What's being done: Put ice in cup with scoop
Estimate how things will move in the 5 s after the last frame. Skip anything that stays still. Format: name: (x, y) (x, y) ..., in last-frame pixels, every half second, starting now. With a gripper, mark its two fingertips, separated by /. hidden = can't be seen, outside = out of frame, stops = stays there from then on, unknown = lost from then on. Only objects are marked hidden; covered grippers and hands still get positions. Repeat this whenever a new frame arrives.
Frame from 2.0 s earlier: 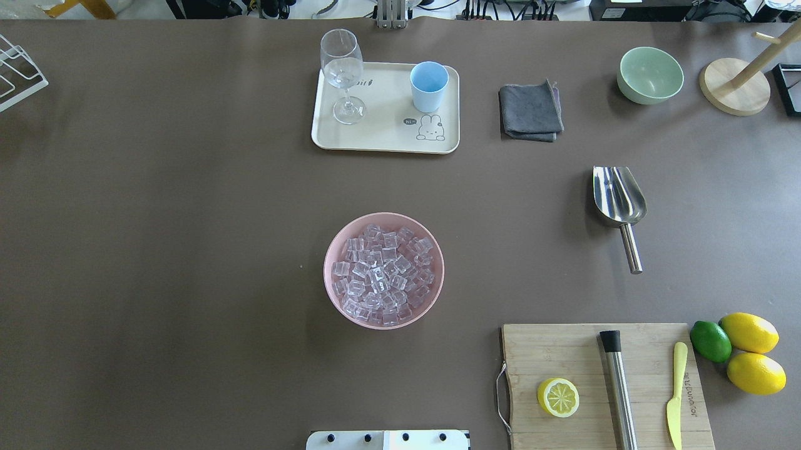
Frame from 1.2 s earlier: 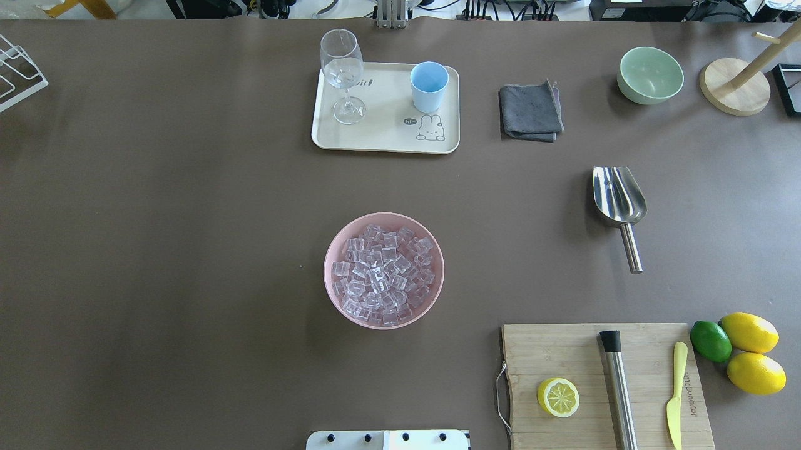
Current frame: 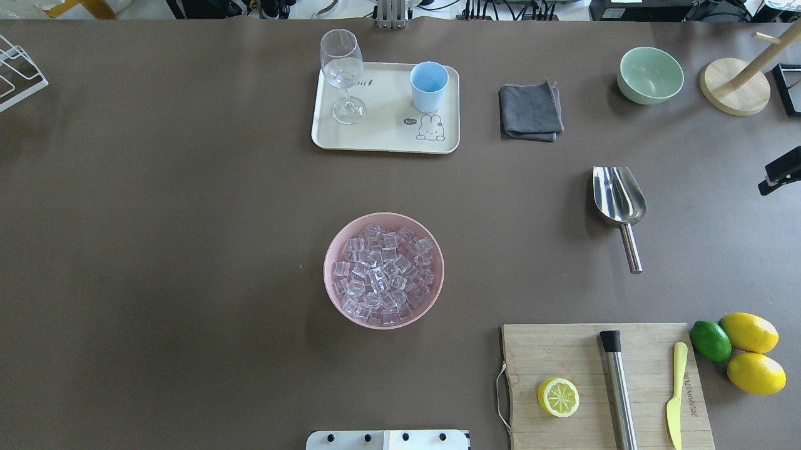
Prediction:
metal scoop: (621, 210) (621, 210) (621, 210) (621, 210) (621, 210) (624, 205) (627, 185) (609, 170) (565, 181) (547, 209) hidden
robot's left gripper: outside (53, 194)/(81, 209) (117, 209)/(136, 231) (182, 226)/(195, 254) (234, 237)/(241, 274) (254, 242)/(256, 285) (277, 256)/(279, 302) (286, 263)/(286, 309) (295, 260)/(296, 307) stops
robot's right gripper: (766, 192)/outside (685, 214)/(731, 221) (629, 236)/(674, 240) (608, 251)/(652, 253) (608, 255)/(640, 256) (619, 260)/(629, 261) (628, 242)/(639, 243) (631, 231)/(641, 226) (621, 219)/(626, 208) (617, 227)/(618, 213) (590, 219)/(588, 206)

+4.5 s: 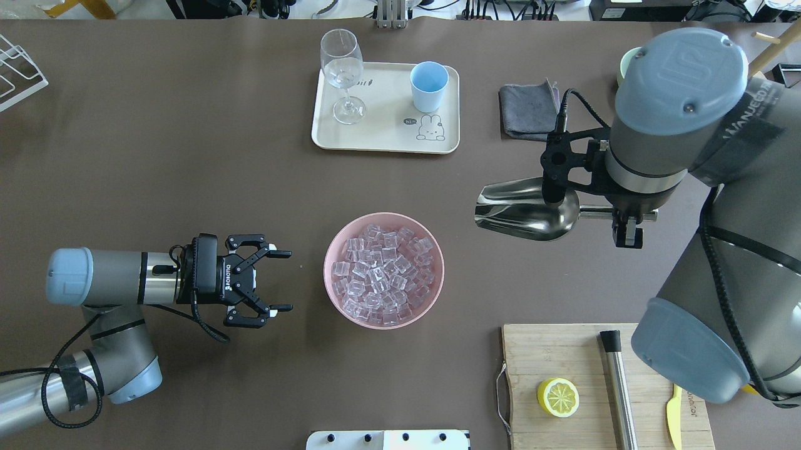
metal scoop: (547, 210) hidden hidden hidden (472, 267) (467, 266) (461, 265) (449, 265) (438, 264) (430, 263) (423, 260)
clear ice cube: (365, 256) (365, 256) (365, 256) (365, 256) (365, 256) hidden hidden hidden hidden hidden (355, 243)
clear ice cube: (373, 234) (373, 234) (373, 234) (373, 234) (373, 234) hidden hidden hidden hidden hidden (357, 229)
robot's left gripper: (289, 259)/(289, 307) (294, 262)/(295, 309) (310, 259)/(312, 305) (325, 260)/(327, 305) (334, 268)/(336, 313) stops
robot's right gripper: (617, 227)/(618, 214) (589, 219)/(587, 205) (549, 235)/(546, 222) (538, 258)/(536, 245) (537, 260)/(536, 247) (532, 257)/(532, 244) (533, 256)/(533, 243) (519, 258)/(519, 245) (508, 259)/(508, 246) (497, 260)/(498, 248) (486, 261)/(487, 249)

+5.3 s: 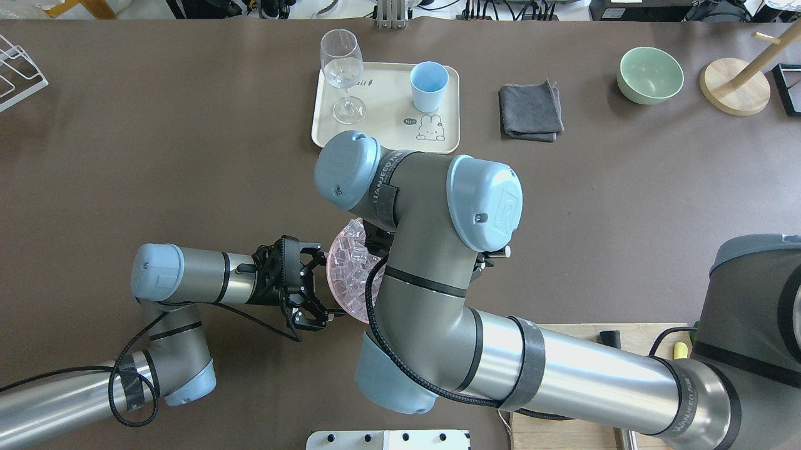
metal scoop: (419, 259) (412, 256) (409, 255) (407, 254) (404, 252) (403, 248) (399, 243) (394, 233) (389, 221) (402, 196) (441, 170)
clear ice cube: (345, 239) (343, 234) (339, 234) (336, 235) (319, 245) (304, 254) stops
clear ice cube: (354, 241) (352, 237) (350, 235) (349, 233) (347, 231) (348, 227) (342, 220) (331, 212) (320, 202) stops
clear ice cube: (357, 228) (358, 230) (358, 228) (358, 226) (356, 222) (360, 216) (351, 205) (341, 192) (337, 180) stops
clear ice cube: (368, 256) (366, 252) (364, 249) (363, 247) (363, 243) (363, 238) (360, 231) (356, 220) (354, 207) (382, 191) (429, 173)
clear ice cube: hidden (379, 259) (378, 257) (376, 255) (375, 251) (374, 246) (371, 240) (369, 231) (368, 221) (396, 211) (440, 188)
robot's left gripper: (339, 268)/(341, 313) (338, 269)/(341, 313) (338, 269)/(340, 313) (337, 269)/(340, 314) (336, 270)/(339, 314) (336, 270)/(339, 314) (333, 266)/(336, 310) (320, 245)/(321, 288) (312, 233)/(310, 276) (307, 226)/(306, 270) (271, 197)/(270, 239)
robot's right gripper: (487, 264)/(488, 252) (484, 267)/(485, 255) (478, 269)/(481, 257) (475, 270)/(478, 259) (468, 270)/(471, 258) (473, 271)/(476, 260) (465, 270)/(469, 259) (454, 272)/(458, 261) (450, 271)/(456, 260) (441, 248)/(449, 237) (478, 234)/(486, 225)

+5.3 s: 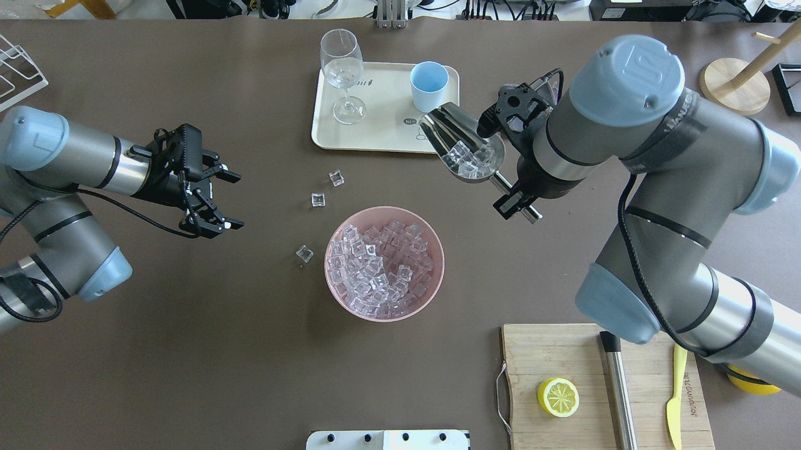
metal scoop: (473, 154) (490, 140) (478, 113) hidden hidden hidden (469, 100) (471, 101) (472, 101) (503, 107) (543, 113)
clear ice cube: (459, 154) (479, 141) (468, 112) hidden hidden hidden (437, 90) (436, 136) (436, 145) stops
clear ice cube: (469, 167) (489, 149) (474, 119) hidden hidden hidden (446, 95) (439, 110) stops
robot's left gripper: (239, 185)/(241, 227) (182, 163)/(190, 203) (118, 155)/(133, 190) (21, 154)/(44, 182) outside outside outside outside stops
robot's right gripper: (505, 214)/(514, 206) (523, 196)/(533, 190) (508, 163)/(519, 158) (496, 137)/(506, 132) (483, 122)/(494, 118) (482, 122)/(492, 117) (488, 127)/(499, 122) (494, 131)/(505, 126) (494, 131)/(505, 126) (496, 130)/(507, 125) (542, 129)/(554, 124)

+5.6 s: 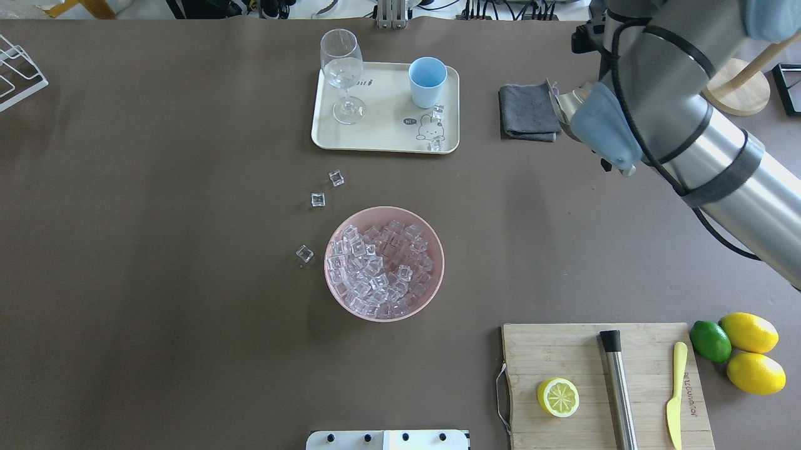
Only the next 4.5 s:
metal scoop: (588, 121) (605, 161) (622, 201) (624, 208) stops
robot's right gripper: (603, 169)/(616, 167) (637, 213)/(650, 212) (639, 251)/(651, 249) (634, 263)/(645, 261) (624, 260)/(646, 258) (634, 223)/(683, 219) (748, 150)/outside outside outside outside

